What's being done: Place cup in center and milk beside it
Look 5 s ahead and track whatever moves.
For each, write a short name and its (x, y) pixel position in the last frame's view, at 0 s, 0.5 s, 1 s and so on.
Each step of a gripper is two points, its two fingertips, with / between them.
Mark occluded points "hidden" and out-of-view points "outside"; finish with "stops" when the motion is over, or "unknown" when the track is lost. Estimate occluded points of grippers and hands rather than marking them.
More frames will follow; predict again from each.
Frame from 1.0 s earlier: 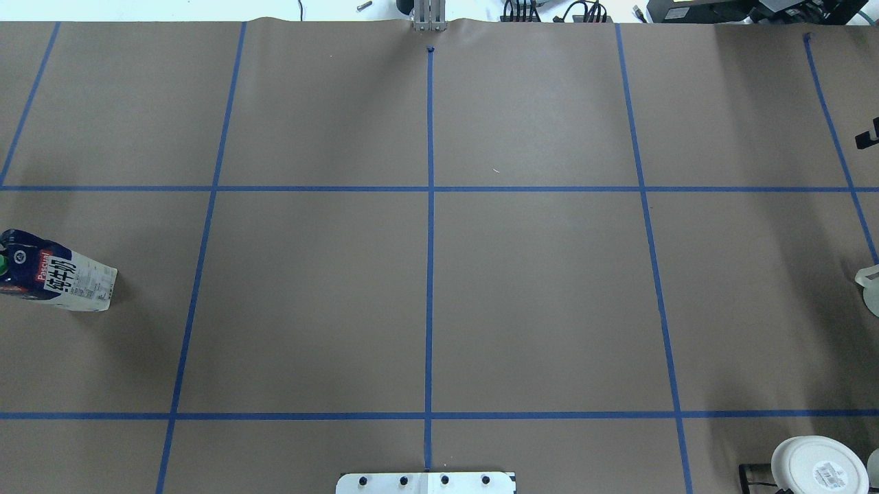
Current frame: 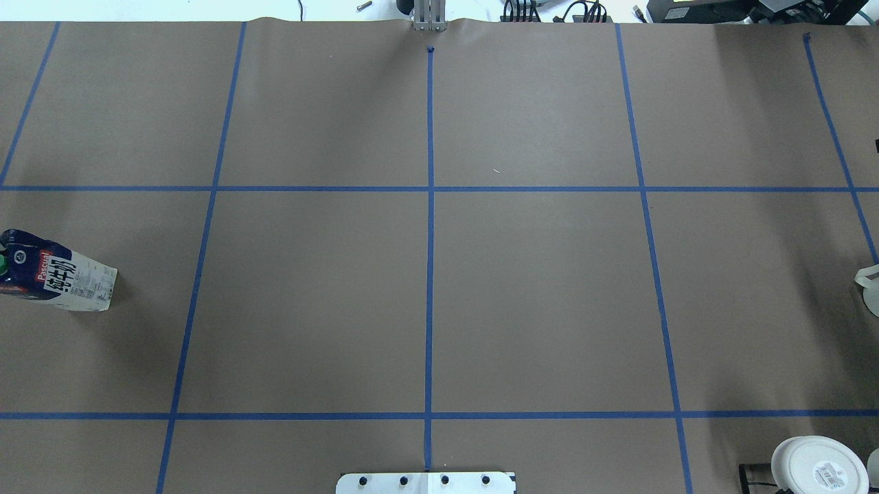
white mug: (872, 291) (872, 291) (872, 291) (872, 291) (872, 291) (861, 278) (782, 189) (553, 157) (448, 172) (441, 183) (438, 188)
robot's left gripper: outside outside outside outside outside outside outside outside outside outside/(21, 171) outside/(14, 215)
robot's right gripper: (877, 153)/outside (878, 155)/outside outside outside outside outside (815, 193)/(817, 194) (578, 159)/(580, 160) (470, 175)/(473, 176) (454, 185)/(457, 186) (435, 175)/(476, 190)

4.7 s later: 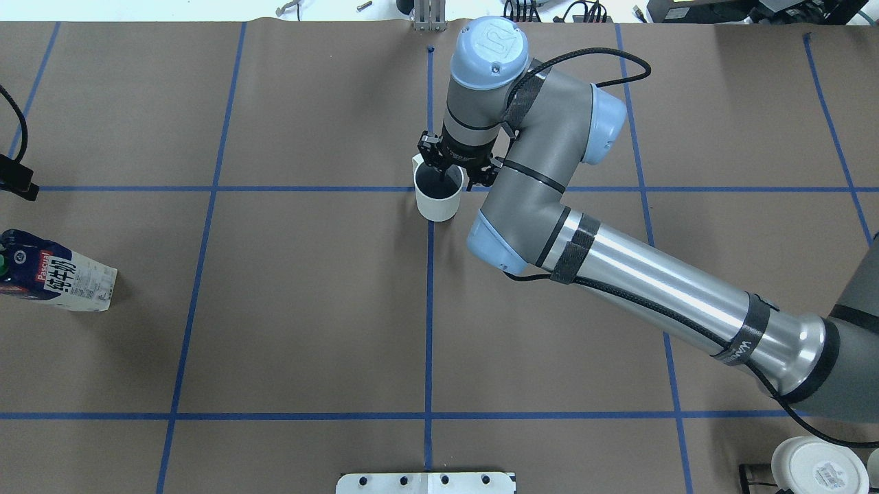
blue and white milk carton: (55, 273) (55, 273) (55, 273) (71, 265) (184, 206) (295, 156) (369, 165) (397, 185) stops
robot's left gripper: outside/(18, 193) outside/(16, 230) outside/(27, 253) (3, 261)/(36, 264) (101, 180)/(135, 183) (270, 131)/(298, 133) (360, 151)/(387, 152) (343, 135)/(401, 138) (184, 108)/(248, 116) outside/(30, 113) outside
robot's right gripper: (443, 180)/(467, 188) (430, 171)/(478, 188) (452, 120)/(502, 143) (571, 82)/(621, 115) (626, 79)/(675, 114) (729, 120)/(778, 149) (766, 142)/(816, 166) (768, 142)/(818, 165) (815, 148)/(866, 166) outside outside

